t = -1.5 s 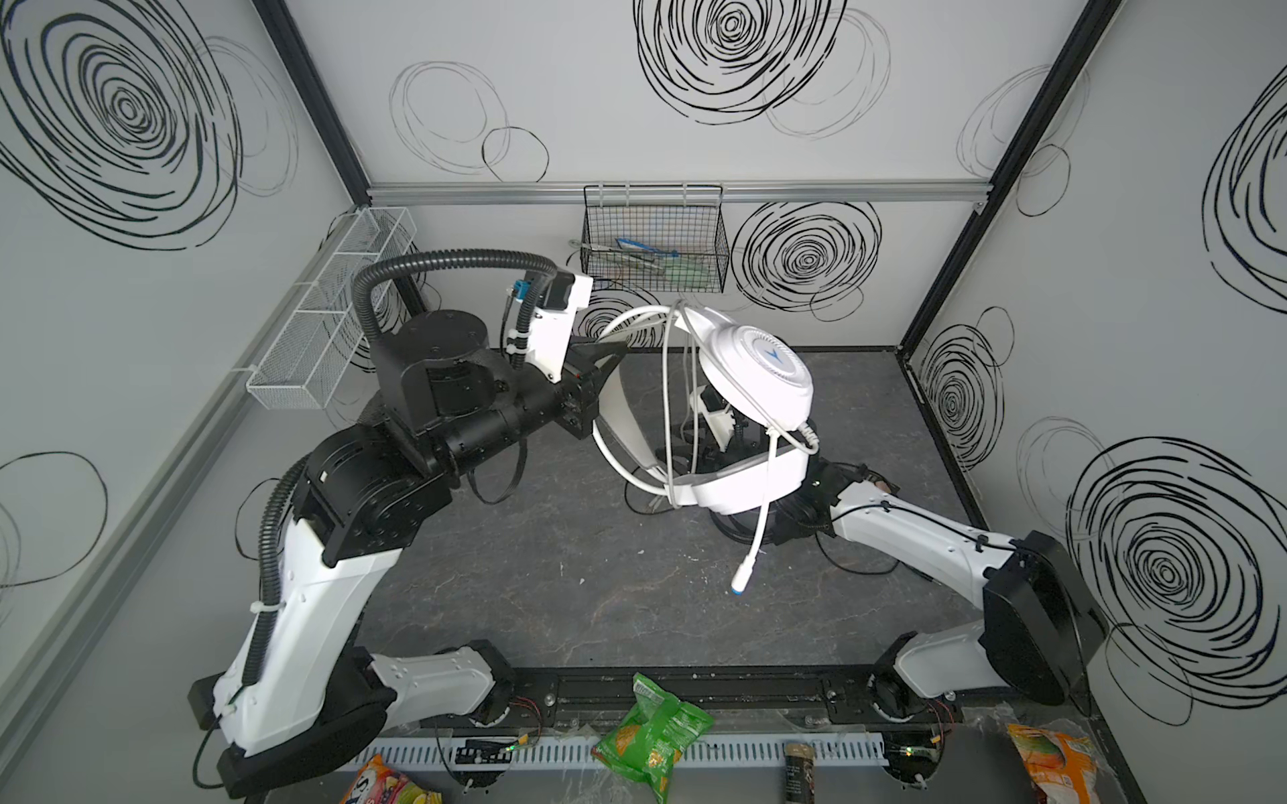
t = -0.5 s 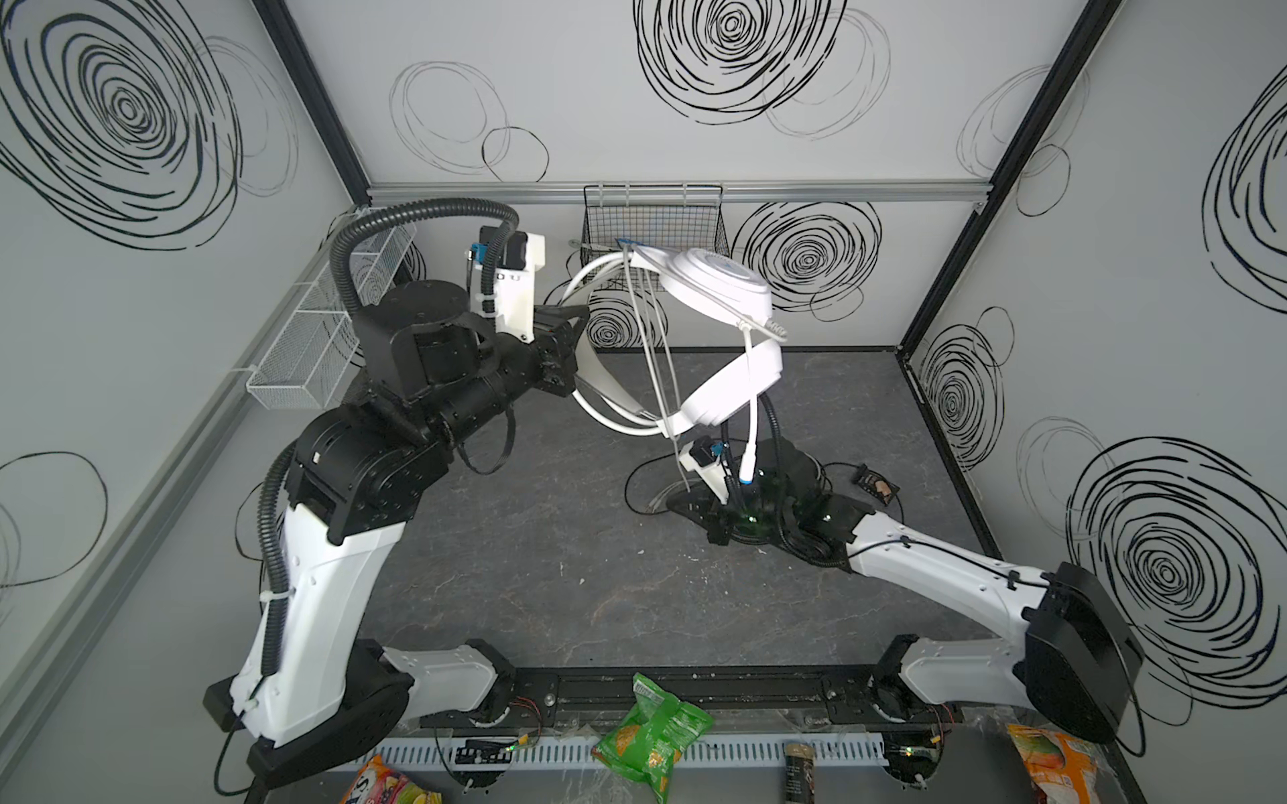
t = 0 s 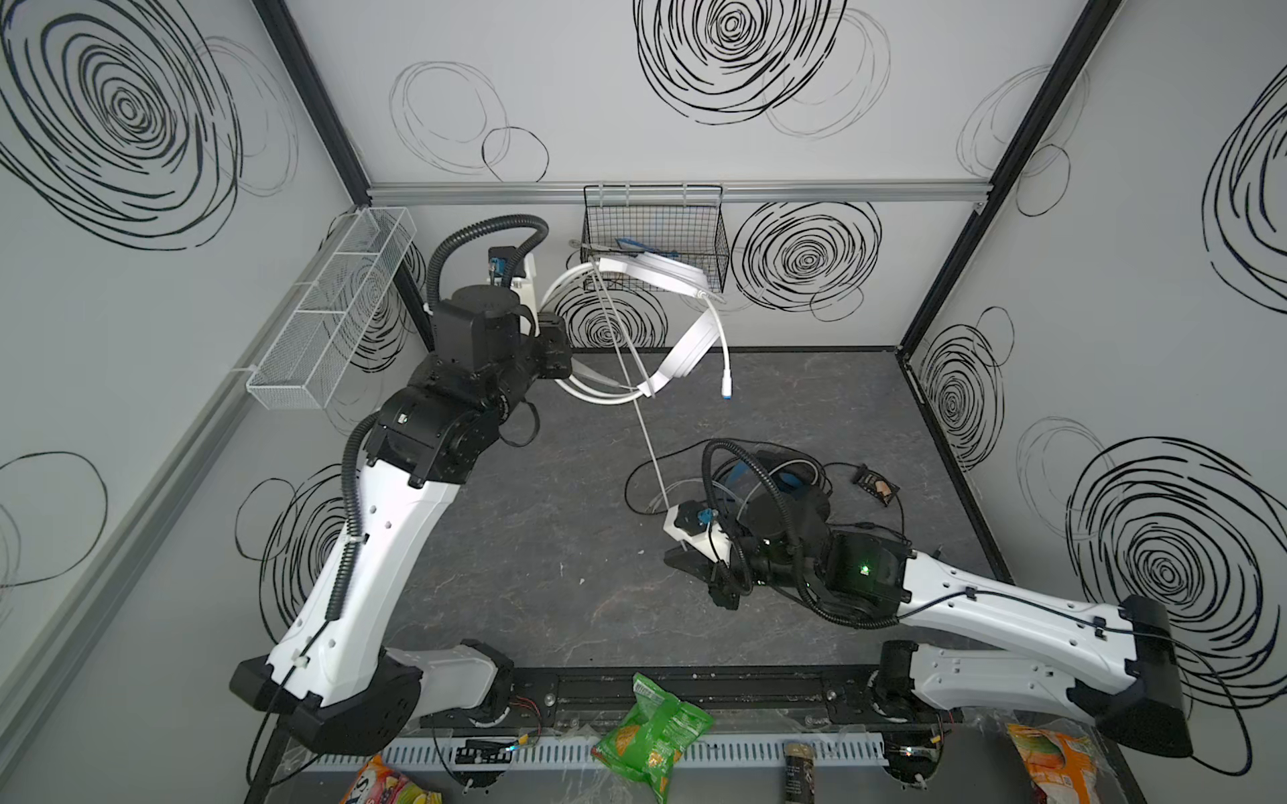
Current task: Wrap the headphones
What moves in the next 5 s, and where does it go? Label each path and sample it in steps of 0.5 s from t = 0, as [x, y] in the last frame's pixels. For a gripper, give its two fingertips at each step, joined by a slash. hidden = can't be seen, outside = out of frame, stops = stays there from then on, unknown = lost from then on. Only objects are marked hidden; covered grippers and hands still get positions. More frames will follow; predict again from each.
white headphones: [637, 326] [644, 381] [651, 435] [672, 477] [691, 515] [702, 520] [715, 481] [712, 426] [700, 371] [688, 316] [665, 318]
robot's left gripper: [549, 318]/[552, 318] [546, 359]/[549, 359] [581, 394]/[583, 395] [613, 432]/[615, 434] [635, 441]/[637, 444] [645, 439]/[647, 441] [636, 390]/[638, 392] [629, 326]/[632, 327] [615, 297]/[618, 298] [593, 280]/[596, 281] [557, 304]/[560, 304]
robot's right gripper: [667, 560]/[667, 559] [677, 512]/[678, 511] [688, 462]/[689, 460] [713, 435]/[713, 433] [719, 421]/[721, 416] [725, 414]/[730, 404] [712, 415]/[718, 405] [685, 418]/[688, 414] [680, 442]/[683, 438] [684, 469]/[684, 468] [677, 529]/[677, 529]

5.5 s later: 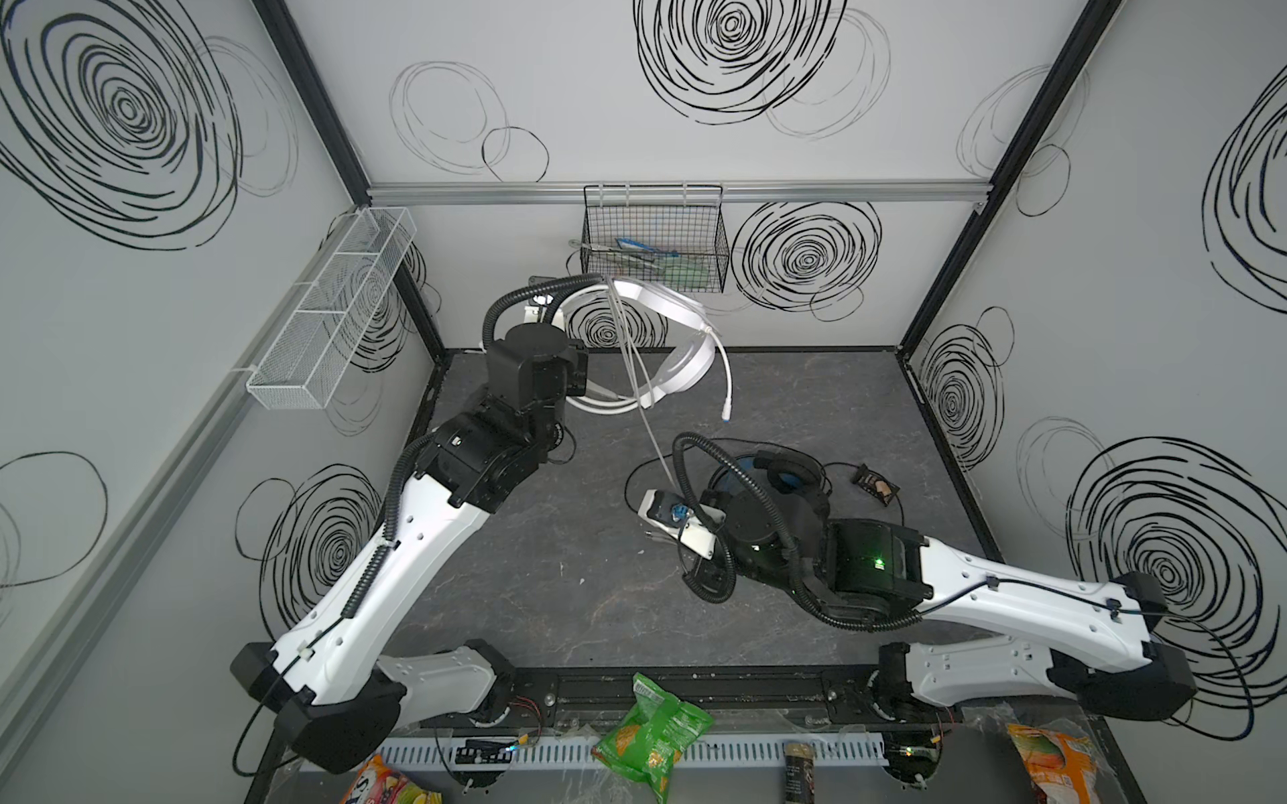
white headphones: [640, 346] [646, 383] [661, 427] [680, 475] [695, 510] [708, 499] [723, 470] [745, 433] [751, 426] [756, 419] [742, 397]
robot's left gripper: [546, 328]/[549, 328] [558, 353]/[561, 354] [598, 375]/[600, 377] [629, 408]/[631, 410] [649, 443]/[651, 446] [643, 422]/[646, 424] [638, 379]/[641, 381] [653, 349]/[656, 351] [658, 341]/[660, 343] stops
robot's right gripper: [658, 523]/[659, 522] [686, 464]/[686, 463] [709, 437]/[709, 435] [730, 388]/[733, 383] [754, 366]/[758, 360] [774, 352]/[779, 348] [736, 383]/[745, 374] [712, 416]/[720, 406] [710, 443]/[720, 432] [710, 467]/[718, 458] [716, 481]/[721, 476]

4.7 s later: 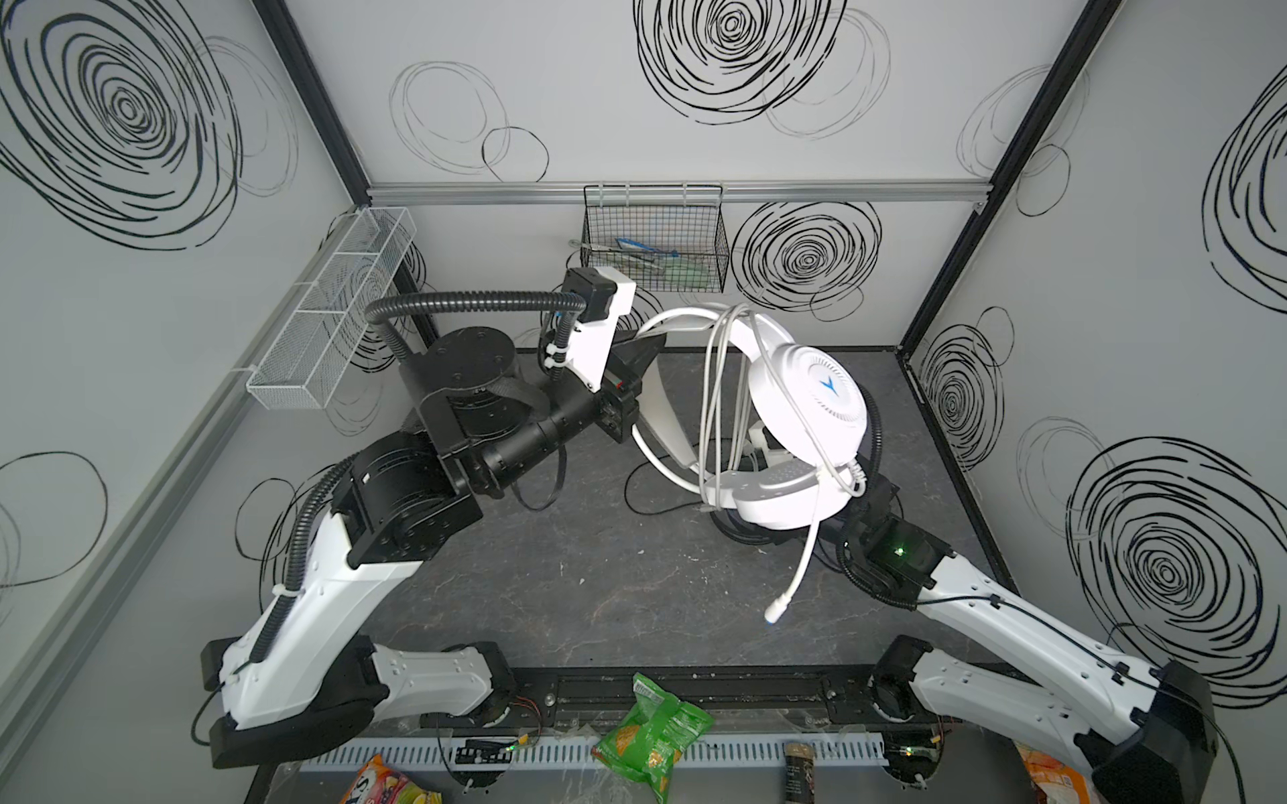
white headphones: [758, 416] [731, 385] [704, 354] [658, 334] [646, 349] [652, 387] [660, 418] [670, 429] [674, 431] [677, 434] [678, 446]
robot's left gripper: [659, 333]/[662, 335] [654, 332]/[657, 334] [609, 318]/[612, 319] [566, 315]/[569, 315] [560, 337]/[563, 337] [573, 364]/[575, 364] [598, 391]/[600, 392] [616, 400]/[618, 401] [621, 407]/[623, 408] [623, 408]/[625, 409] [622, 422]/[624, 423]
robot's right gripper: [713, 475]/[720, 468] [719, 483]/[724, 479] [719, 487]/[719, 486] [706, 513]/[706, 513] [669, 529]/[669, 528] [645, 482]/[646, 481] [668, 443]/[668, 442] [685, 414]/[685, 413] [687, 422]/[700, 405] [681, 431]/[707, 398] [679, 460]/[710, 418]

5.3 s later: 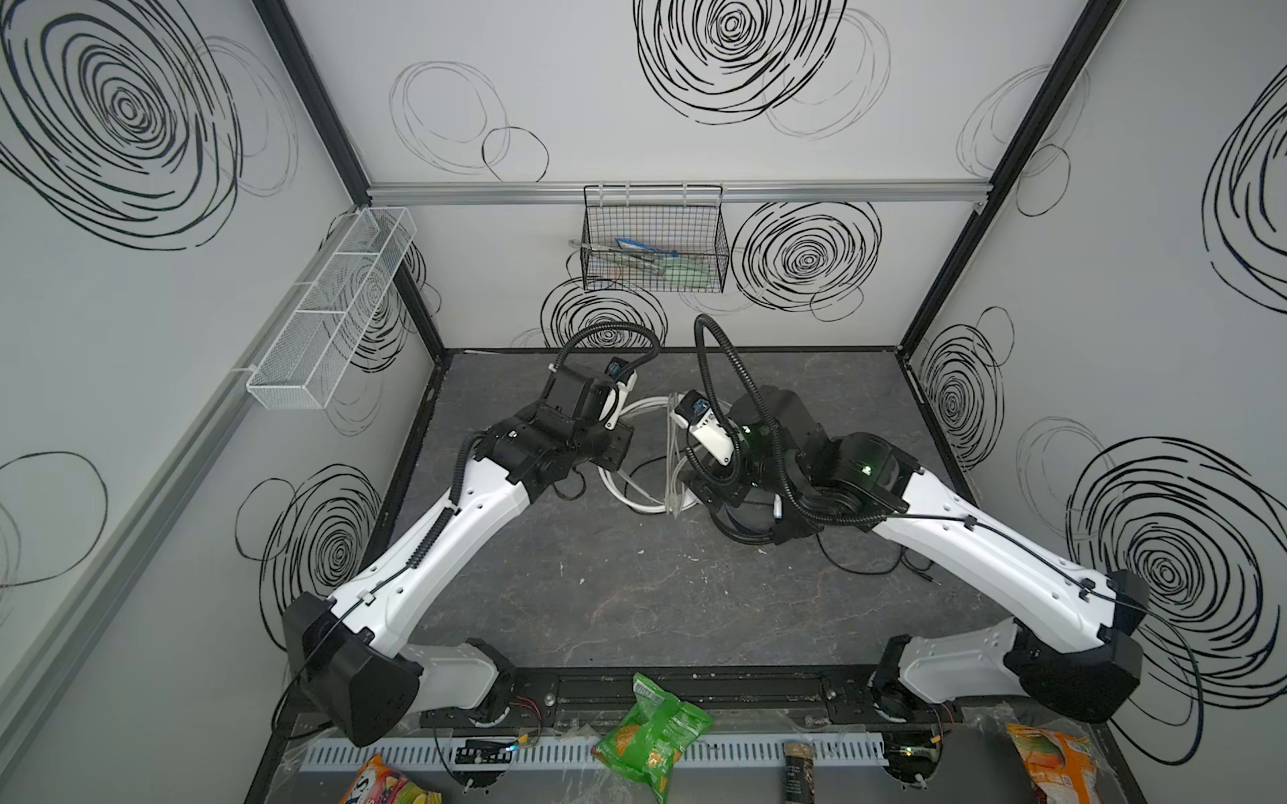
white headphones: [678, 454] [678, 454] [678, 456] [674, 453] [666, 445] [666, 446] [671, 459] [653, 438] [650, 391] [638, 380] [636, 386]
robot's left gripper: [619, 429]/[621, 430] [621, 430]/[623, 431] [621, 431]/[623, 432] [617, 430]/[619, 431] [614, 426]/[616, 427] [613, 426]/[615, 427] [616, 436]/[618, 436] [598, 428]/[600, 428] [601, 384]/[603, 384] stops
robot's right gripper: [682, 472]/[714, 426] [688, 463]/[715, 426] [691, 449]/[709, 428] [671, 452]/[701, 418] [676, 452]/[716, 413] [670, 453]/[712, 413] [645, 433]/[685, 392] [694, 393]/[741, 363] [728, 401]/[775, 379] stops

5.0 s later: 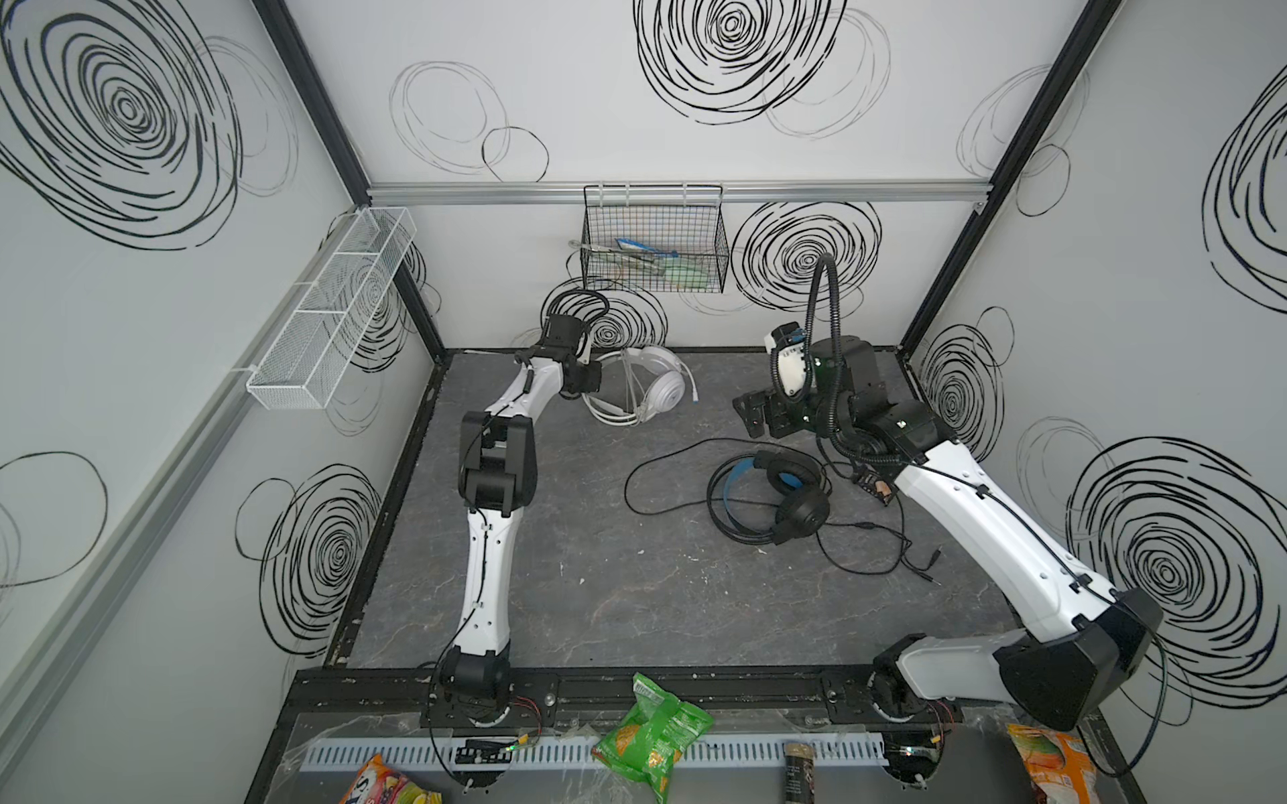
black and blue headphones: [770, 496] [770, 496] [770, 496] [770, 496] [770, 496] [770, 496] [770, 496] [767, 503] [724, 543] [708, 553] [705, 551]
robot's left gripper: [593, 380]/[595, 380] [588, 380]/[605, 379] [573, 374]/[597, 371] [559, 394]/[587, 388] [605, 459]/[634, 459] [681, 495]/[717, 502] [700, 508]/[737, 510] [709, 515]/[728, 517] [663, 536]/[665, 536] [638, 543]/[653, 546] [633, 545]/[656, 550]
robot's right gripper: [736, 402]/[782, 384] [736, 393]/[783, 376] [736, 392]/[784, 375] [742, 405]/[790, 391] [743, 424]/[788, 414] [775, 449]/[820, 449] [782, 449]/[829, 448] stops

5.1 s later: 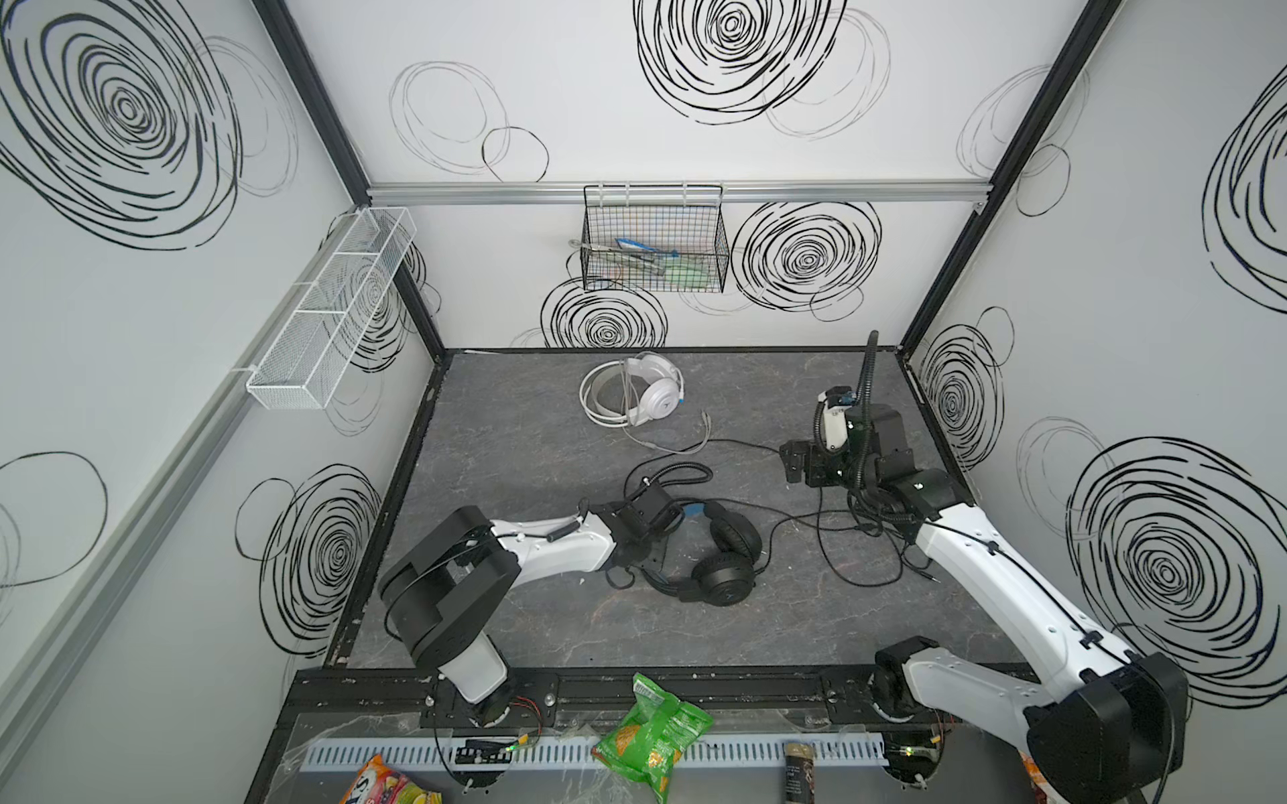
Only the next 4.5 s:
black and blue headphones: [704, 551] [708, 557] [684, 539] [670, 483] [652, 450] [662, 469] [673, 487] [684, 503] [693, 503] [702, 503]
robot's left gripper: [636, 546]/[655, 551] [646, 541]/[650, 542] [627, 522]/[630, 522] [603, 441]/[606, 442] [582, 403]/[585, 404] [577, 383]/[581, 384] [594, 420]/[597, 422] [640, 424]/[642, 426] [651, 419]/[653, 421] [663, 421]/[666, 424]
robot's right gripper: [782, 449]/[830, 445] [781, 449]/[829, 445] [774, 447]/[821, 439] [760, 437]/[802, 416] [742, 469]/[767, 427] [727, 492]/[748, 445] [742, 396]/[773, 367] [708, 416]/[727, 404] [700, 446]/[711, 436] [700, 450]/[703, 444]

